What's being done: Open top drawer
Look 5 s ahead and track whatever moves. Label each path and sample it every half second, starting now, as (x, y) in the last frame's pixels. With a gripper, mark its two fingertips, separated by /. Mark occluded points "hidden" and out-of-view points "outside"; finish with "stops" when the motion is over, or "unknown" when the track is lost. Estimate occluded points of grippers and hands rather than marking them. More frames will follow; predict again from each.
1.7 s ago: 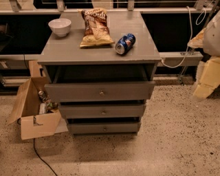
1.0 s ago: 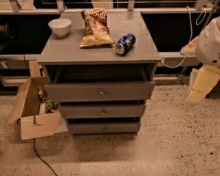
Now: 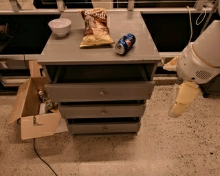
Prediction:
robot gripper: (164, 67)/(173, 115) (157, 76)/(167, 121) (152, 82)/(162, 127) (146, 86)/(154, 129) (135, 86)/(141, 125) (127, 81)/(132, 116) (122, 77)/(127, 111) (120, 76)/(125, 109) (119, 75)/(125, 105) (118, 77)/(124, 101) (123, 79)/(125, 96)

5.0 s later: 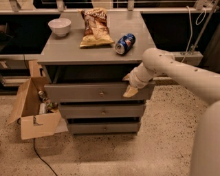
gray wooden drawer: (100, 82) (100, 84) (100, 85) (100, 85) (100, 85) (100, 85) (100, 85) (100, 86) (100, 88) stops
robot gripper: (123, 79)/(125, 96) (125, 84)/(127, 93) (126, 86)/(127, 91) (126, 86)/(127, 91) (126, 86)/(127, 94) (124, 80)/(129, 105) (123, 81)/(129, 108) (124, 86)/(128, 106) (125, 86)/(130, 107) (126, 85)/(133, 112) (127, 86)/(135, 115)

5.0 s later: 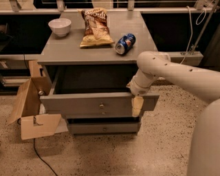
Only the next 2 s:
gray wooden drawer: (100, 89) (100, 90) (100, 92) (100, 96) (100, 98)
robot gripper: (127, 86)/(135, 115) (129, 92)/(136, 116) (131, 97)/(136, 117) (134, 105)/(137, 114) (134, 106)/(137, 117)

